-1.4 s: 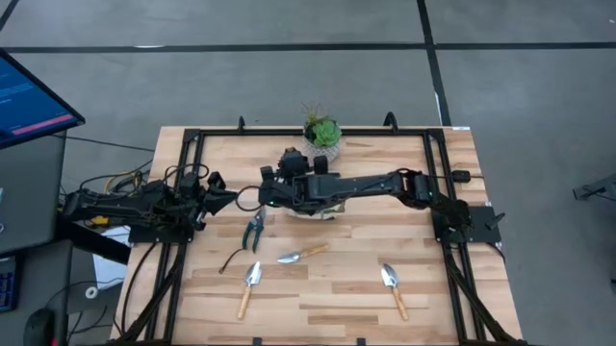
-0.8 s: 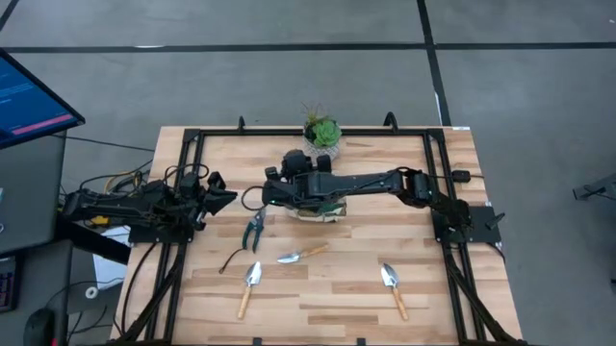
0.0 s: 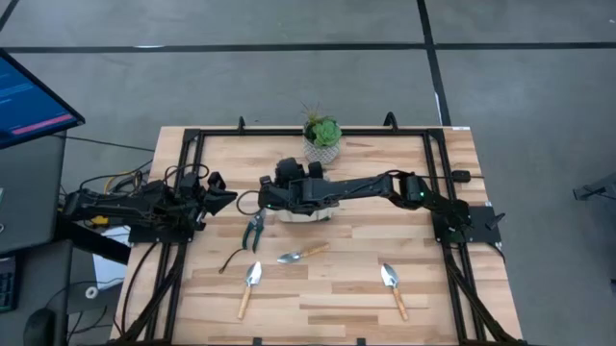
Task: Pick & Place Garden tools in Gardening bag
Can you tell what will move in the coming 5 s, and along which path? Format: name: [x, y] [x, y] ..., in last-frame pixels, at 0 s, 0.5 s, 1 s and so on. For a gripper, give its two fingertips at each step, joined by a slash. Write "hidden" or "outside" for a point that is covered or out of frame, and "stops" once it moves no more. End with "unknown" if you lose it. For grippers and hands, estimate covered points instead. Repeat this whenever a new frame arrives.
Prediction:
beige and green gardening bag: [303, 200] [303, 202] [302, 203] [302, 204] [302, 204] [301, 204] [301, 204] [301, 204] [301, 204] [320, 208] [320, 208]
wooden-handled garden tool: hidden hidden hidden hidden hidden [288, 183] [288, 183] [288, 183] [288, 183] [301, 190] [301, 190]
robot's right gripper: [285, 161]/[289, 160] [282, 165]/[289, 163] [276, 166]/[291, 160] [270, 166]/[285, 158] [315, 210]/[329, 200] [357, 272]/[369, 260] [329, 282]/[334, 267] [315, 251]/[314, 236] [311, 259]/[308, 245] [319, 278]/[323, 266] [313, 282]/[324, 280]

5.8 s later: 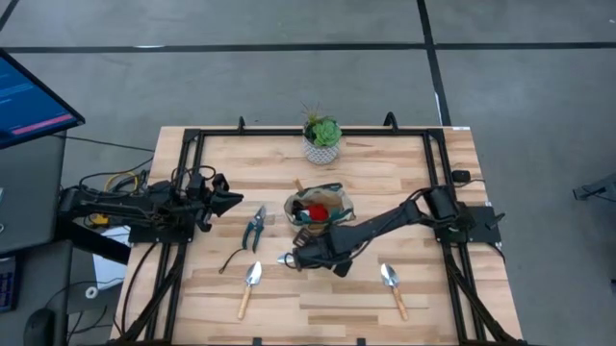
robot's right gripper: [310, 251]/[319, 257] [325, 250]/[334, 255] [340, 266]/[349, 270] [304, 242]/[314, 244] [303, 248]/[313, 248] [320, 277]/[330, 274] [374, 322]/[384, 315] outside [402, 336]/[414, 332] [422, 331]/[431, 326] [413, 324]/[421, 319]

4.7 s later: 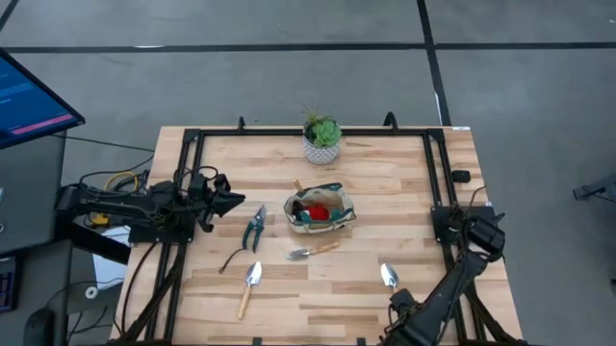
wide trowel with wooden handle: [395, 291] [394, 288] [379, 279] [372, 275] [372, 275] [373, 281] [367, 288] hidden hidden hidden hidden
robot's right gripper: [420, 326]/[428, 321] [399, 318]/[407, 313] [345, 297]/[352, 290] [356, 287]/[354, 277] [360, 290]/[355, 280] [351, 288]/[350, 282] [344, 286]/[344, 283] [324, 241]/[327, 239] [321, 197]/[324, 196] [319, 180]/[322, 178] [317, 189]/[320, 188]

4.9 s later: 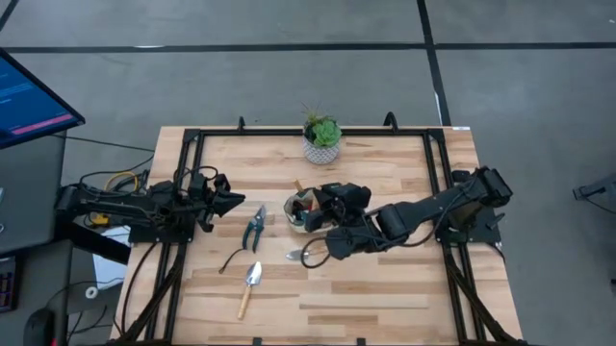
robot's right gripper: [316, 187]/[319, 186] [320, 191]/[323, 190] [315, 194]/[319, 192] [320, 186]/[324, 185] [320, 183]/[323, 182] [312, 194]/[316, 193] [310, 202]/[314, 201] [307, 213]/[319, 205] [321, 222]/[332, 210] [303, 268]/[305, 253] [315, 275]/[314, 261]

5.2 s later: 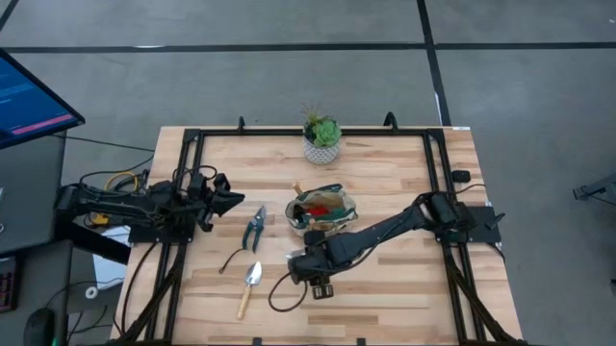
narrow trowel with wooden handle: [313, 252] hidden hidden hidden hidden hidden [314, 210] [328, 203] [345, 196] [348, 194] [347, 191]
wide trowel with wooden handle: [319, 227] [317, 224] [314, 221] [312, 218] [315, 211] [318, 211] [317, 215] stops
robot's right gripper: [311, 274]/[309, 261] [311, 260]/[309, 249] [311, 259]/[309, 248] [312, 264]/[310, 253] [317, 262]/[314, 252] [316, 261]/[315, 258] [299, 243]/[300, 239] [336, 201]/[339, 199] [339, 202]/[343, 201] [343, 198]/[347, 197] [342, 193]/[345, 192]

